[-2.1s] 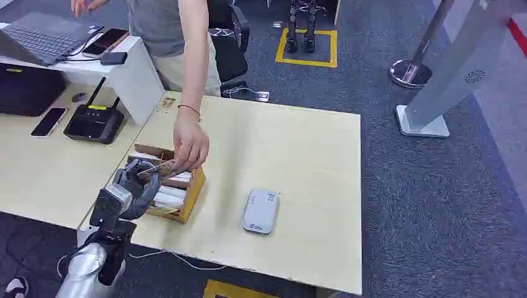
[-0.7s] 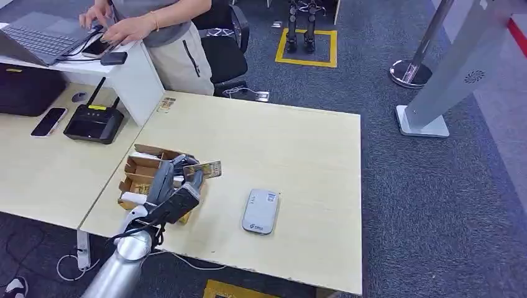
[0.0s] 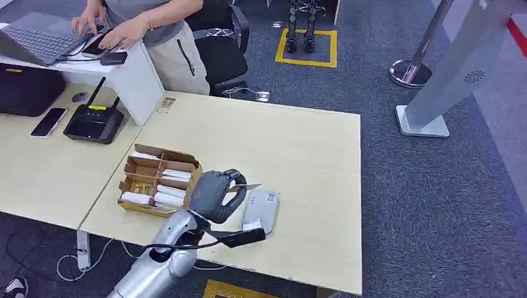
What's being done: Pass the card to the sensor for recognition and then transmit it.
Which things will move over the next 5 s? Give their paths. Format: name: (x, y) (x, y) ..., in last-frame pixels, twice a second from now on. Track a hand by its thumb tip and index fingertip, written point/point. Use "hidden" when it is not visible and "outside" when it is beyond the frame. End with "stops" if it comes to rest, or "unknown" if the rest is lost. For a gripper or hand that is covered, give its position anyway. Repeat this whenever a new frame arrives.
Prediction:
gold printed card: (244, 188) hidden hidden (256, 208) hidden (204, 145) (158, 124) (155, 123) (184, 114) (201, 107) (206, 105)
robot hand: (243, 189)/(241, 180) (250, 200)/(254, 191) (254, 206)/(258, 198) (257, 211)/(263, 203) (247, 196)/(252, 188) (202, 148)/(198, 139) (154, 128)/(149, 121) (146, 129)/(135, 117) (150, 133)/(118, 99) (135, 156)/(91, 111) (98, 188)/(53, 141)
human hand on the left: (95, 32)/(81, 34) (93, 29)/(81, 31) (99, 28)/(85, 31) (99, 29)/(85, 32) (105, 29)/(88, 33) (100, 33)/(85, 35) (90, 26)/(76, 28) (91, 25)/(77, 26) (95, 25)/(82, 27) (102, 34)/(86, 36) (98, 35)/(83, 38)
human hand on the right: (109, 42)/(98, 47) (109, 47)/(99, 52) (109, 42)/(100, 47) (108, 43)/(98, 49) (122, 48)/(123, 55) (155, 66)/(159, 75) (168, 105)/(174, 115) (164, 113)/(168, 119) (192, 104)/(195, 107) (204, 98)/(210, 102) (205, 98)/(215, 101)

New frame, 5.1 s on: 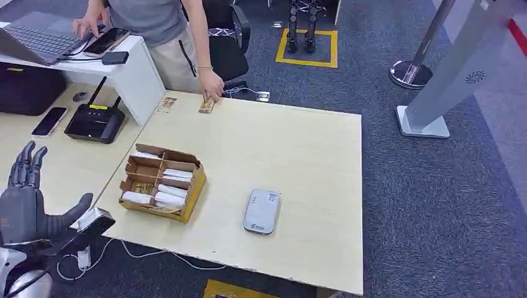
divided cardboard box with white packets: (162, 184) (162, 184) (162, 184) (162, 184) (162, 184) (162, 184) (162, 184) (162, 184) (162, 184) (161, 188) (158, 194)
robot hand: (90, 195)/(44, 148) (106, 209)/(87, 160) (127, 214)/(123, 165) (135, 217)/(139, 170) (146, 220)/(153, 175) (154, 223)/(164, 178) (158, 225)/(168, 180) (163, 226)/(173, 183) (168, 221)/(177, 192) (168, 215)/(175, 204) (164, 200)/(170, 187)
human hand on the right: (204, 99)/(216, 101) (198, 100)/(211, 106) (194, 102)/(208, 111) (193, 102)/(207, 113) (193, 102)/(207, 113) (193, 102)/(207, 114) (193, 103)/(207, 115) (193, 103)/(206, 116) (192, 103)/(206, 116) (188, 103)/(203, 117) (181, 109)/(195, 122)

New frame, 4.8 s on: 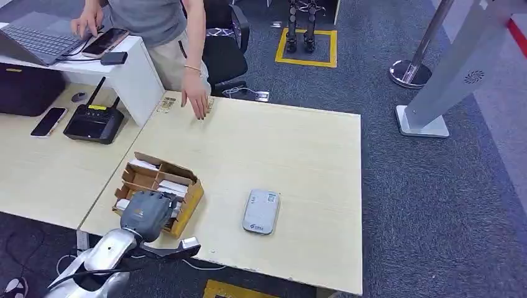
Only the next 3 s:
robot hand: (169, 216)/(175, 204) (156, 174)/(162, 162) (143, 132)/(149, 121) (138, 107)/(142, 91) (145, 109)/(142, 79) (152, 111)/(142, 67) (156, 113)/(142, 60)
human hand on the left: (95, 35)/(82, 36) (97, 31)/(83, 33) (100, 27)/(85, 31) (101, 24)/(86, 28) (101, 22)/(86, 27) stops
human hand on the right: (183, 105)/(198, 119) (178, 114)/(189, 126) (173, 123)/(180, 134) (169, 130)/(173, 141) (168, 133)/(168, 147) (166, 136)/(164, 153) (166, 137)/(161, 156)

